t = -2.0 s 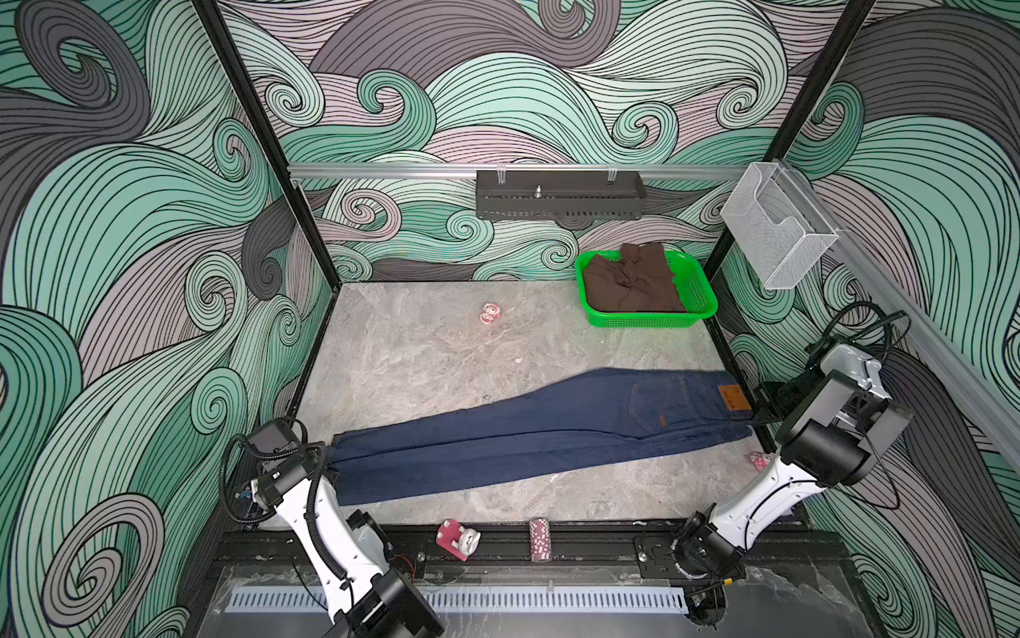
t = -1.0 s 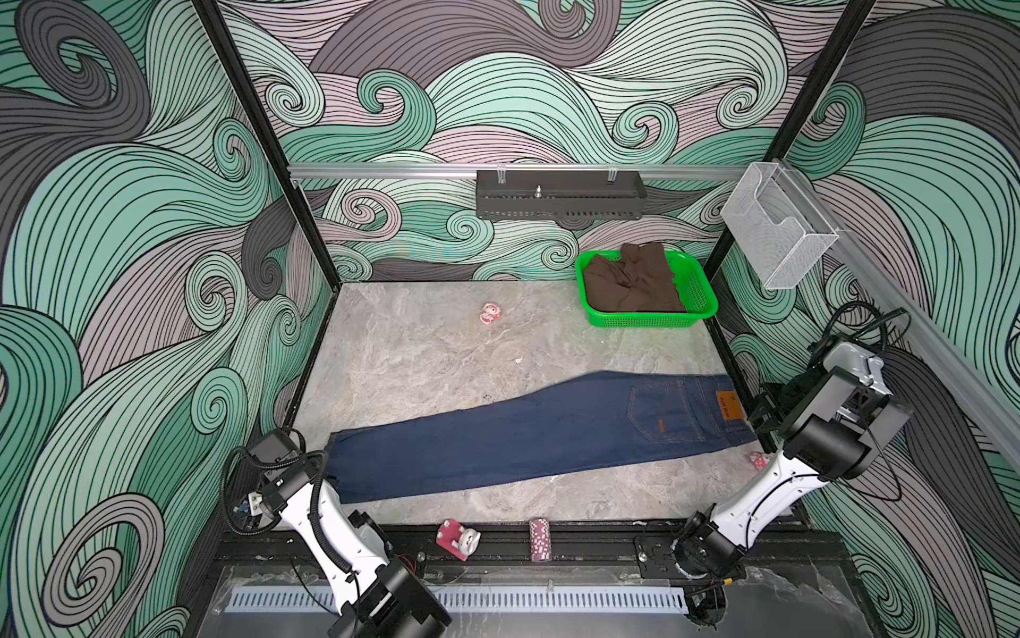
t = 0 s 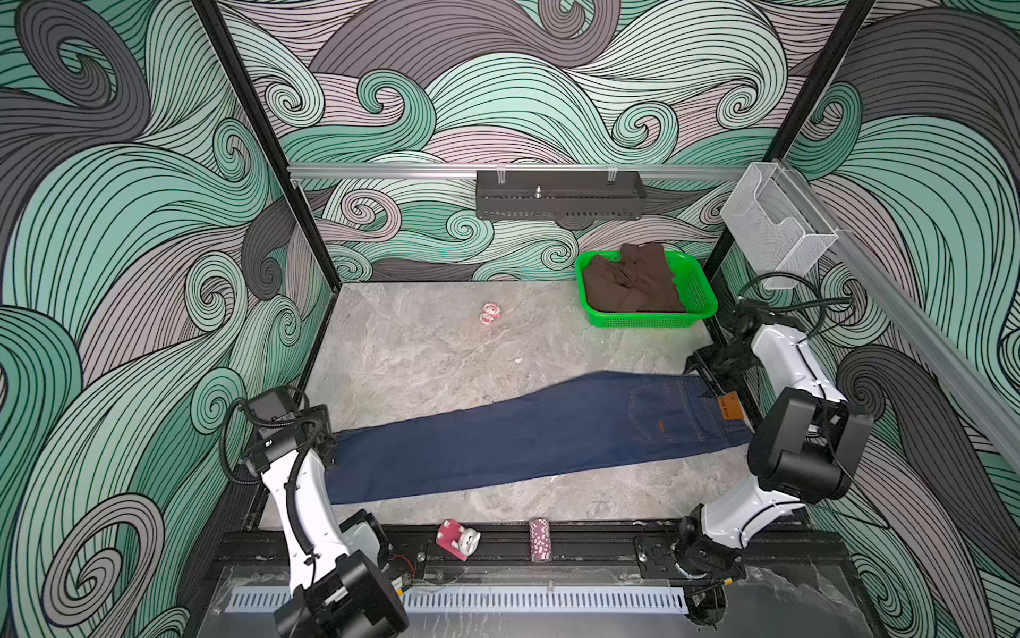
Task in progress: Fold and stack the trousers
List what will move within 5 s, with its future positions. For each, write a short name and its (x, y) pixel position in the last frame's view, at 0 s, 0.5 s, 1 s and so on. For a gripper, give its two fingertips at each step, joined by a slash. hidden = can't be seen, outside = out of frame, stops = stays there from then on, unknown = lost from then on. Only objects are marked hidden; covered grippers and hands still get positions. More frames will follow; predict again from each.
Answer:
blue denim jeans: (545, 434) (545, 434) (544, 432) (540, 422) (536, 414) stops
left gripper: (333, 442)/(330, 461) (349, 455)/(346, 474) (358, 456)/(354, 473) (350, 422)/(344, 436) (345, 371)/(335, 387) (337, 339)/(319, 367) (341, 342)/(318, 369) (345, 354)/(324, 374) (350, 359)/(335, 372) (387, 366)/(368, 381) (419, 376)/(394, 394)
right gripper: (688, 372)/(706, 394) (667, 386)/(686, 408) (652, 397)/(671, 418) (661, 393)/(679, 415) (659, 404)/(680, 425) (658, 389)/(680, 410) (647, 397)/(669, 418) (638, 407)/(660, 428) (637, 407)/(659, 428) stops

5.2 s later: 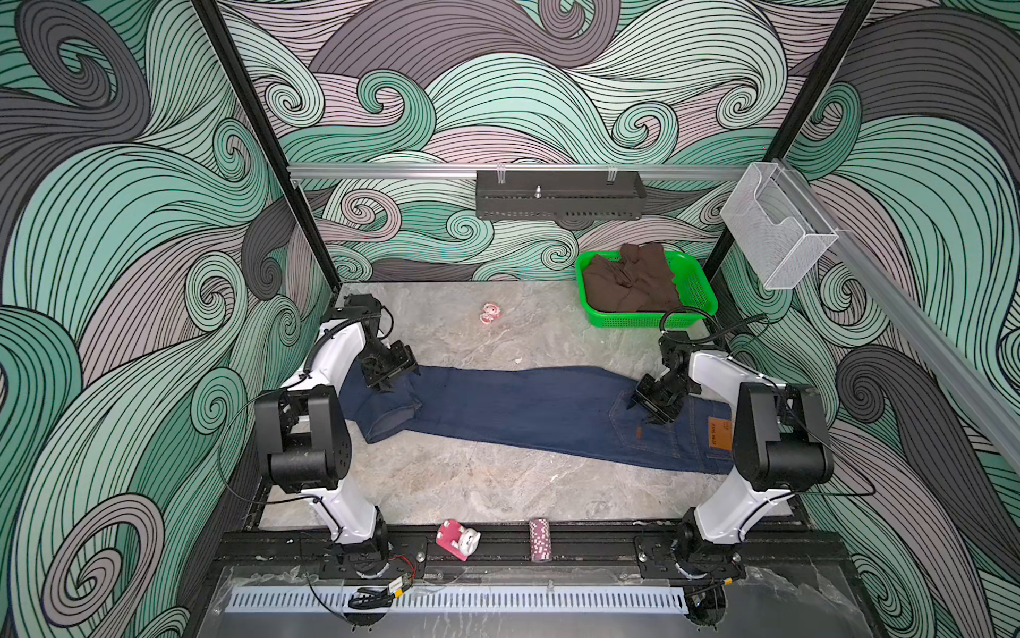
left gripper: (418, 372)/(390, 391) (423, 385)/(400, 402) (426, 392)/(409, 406) (424, 390)/(412, 400) (414, 361)/(396, 369) (380, 348)/(366, 356) (402, 367)/(377, 376) (411, 386)/(389, 395) (404, 381)/(388, 393) (384, 372)/(370, 385) (361, 358)/(348, 368)

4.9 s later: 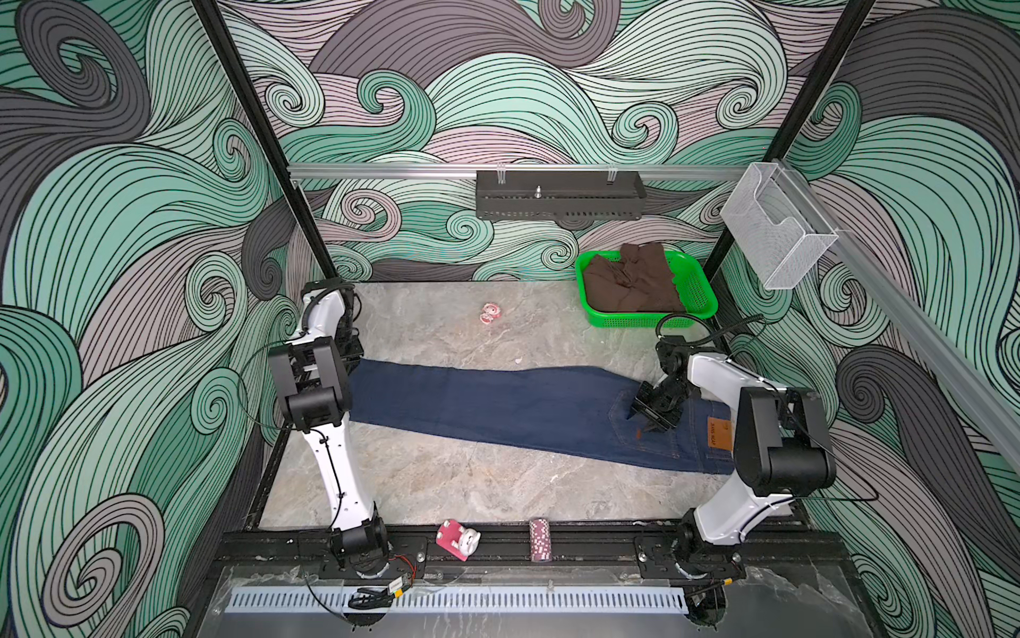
blue denim jeans: (540, 413) (539, 413) (539, 413) (537, 400) (535, 390) (535, 388) (534, 388) (532, 388) stops
left gripper: (360, 357)/(349, 368) (365, 359)/(346, 367) (378, 391)/(355, 404) (380, 391)/(355, 406) (377, 382)/(352, 401) (363, 351)/(337, 373) (355, 365)/(335, 383) (349, 382)/(334, 395) (349, 387)/(333, 400) (350, 388)/(337, 398) (339, 378)/(329, 389)
right gripper: (631, 410)/(652, 431) (633, 408)/(655, 429) (636, 410)/(658, 429) (641, 388)/(663, 403) (644, 366)/(666, 380) (641, 346)/(665, 363) (602, 369)/(625, 383) (562, 394)/(585, 404) stops

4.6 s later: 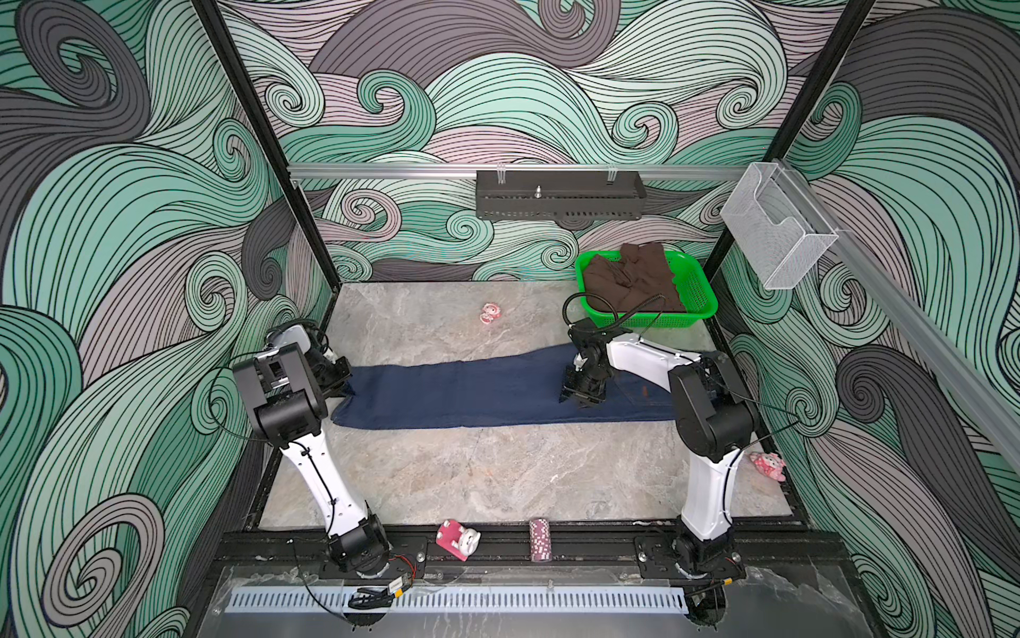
blue denim jeans: (532, 388) (523, 389) (507, 389) (503, 389) (511, 388) (519, 388) (531, 387) (538, 386) (544, 385) stops
left gripper: (351, 388)/(338, 397) (337, 376)/(328, 388) (321, 362)/(313, 373) (329, 359)/(320, 369) (353, 364)/(343, 376) (383, 364)/(373, 376) (423, 361)/(410, 373) (462, 360)/(446, 371) (492, 359)/(478, 370) (510, 362)/(494, 373) (516, 362)/(500, 373)
right gripper: (563, 396)/(585, 404) (561, 391)/(584, 400) (570, 383)/(593, 393) (580, 381)/(604, 392) (589, 384)/(612, 396) (595, 388)/(618, 401) (597, 390)/(620, 403) stops

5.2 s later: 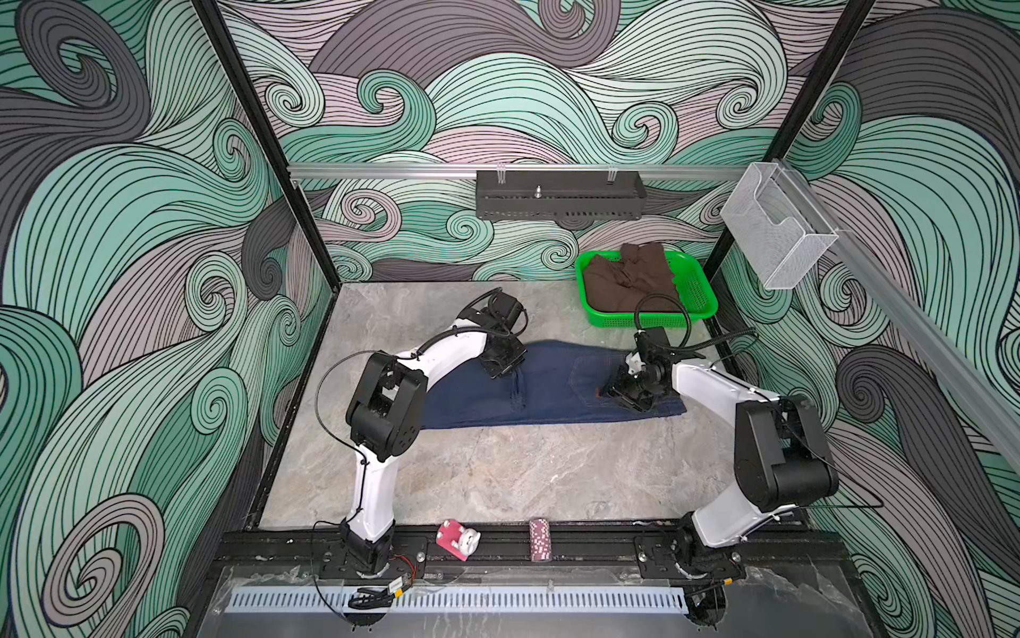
blue denim jeans: (550, 384) (550, 384) (550, 384) (550, 384) (550, 384) (550, 384) (536, 386) (501, 389) (468, 393) (461, 395) (457, 395)
left gripper: (521, 360)/(502, 375) (488, 368)/(471, 383) (455, 375)/(440, 392) (422, 383)/(410, 400) (425, 386)/(413, 400) (427, 390)/(416, 400) (416, 390)/(405, 399) (385, 385)/(374, 396) (355, 381)/(344, 393) stops
right gripper: (601, 394)/(626, 407) (605, 390)/(630, 404) (609, 387)/(634, 401) (614, 383)/(637, 399) (614, 385)/(637, 400) (614, 386)/(637, 401) (611, 386)/(634, 401) (606, 383)/(626, 397) (599, 380)/(616, 395) (582, 388)/(598, 400) (575, 392)/(590, 403)

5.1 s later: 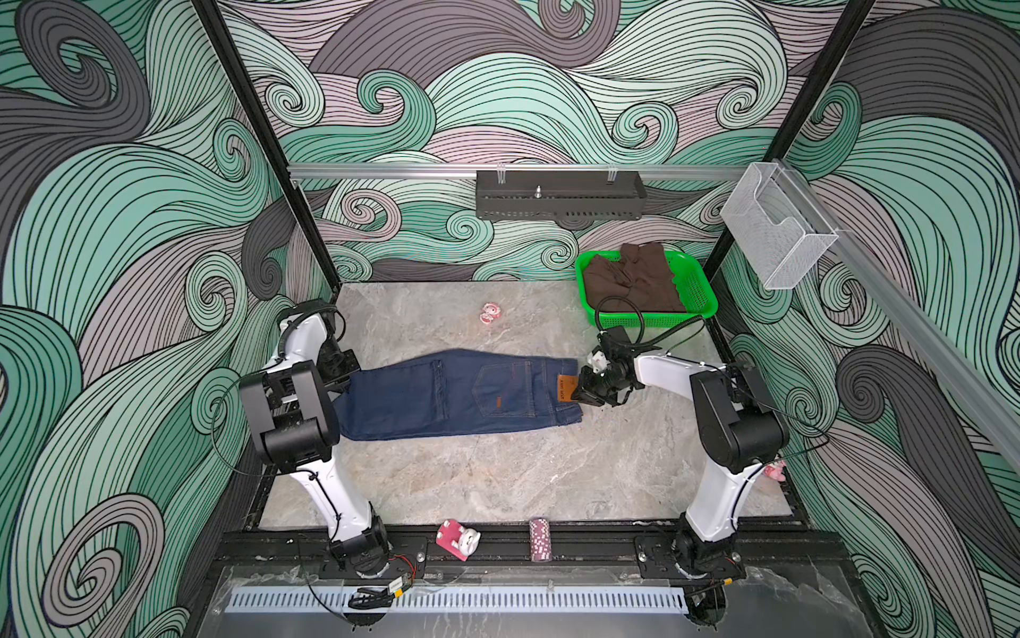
blue denim jeans: (456, 396) (474, 397) (488, 396) (495, 395) (500, 394) stops
left gripper: (351, 378)/(339, 389) (417, 363)/(403, 372) (480, 351)/(464, 358) (515, 353)/(500, 359) (538, 358)/(522, 364) (547, 364)/(531, 370) (555, 373)/(538, 378) (564, 361)/(535, 366) (505, 360)/(477, 371) (472, 368)/(447, 382) (467, 353)/(436, 373)
right gripper: (574, 392)/(588, 404) (567, 393)/(581, 404) (559, 393)/(574, 402) (561, 394)/(575, 404) (567, 394)/(581, 404) (572, 394)/(587, 404) (568, 397)/(583, 407) (580, 375)/(598, 388) (564, 371)/(582, 383) stops

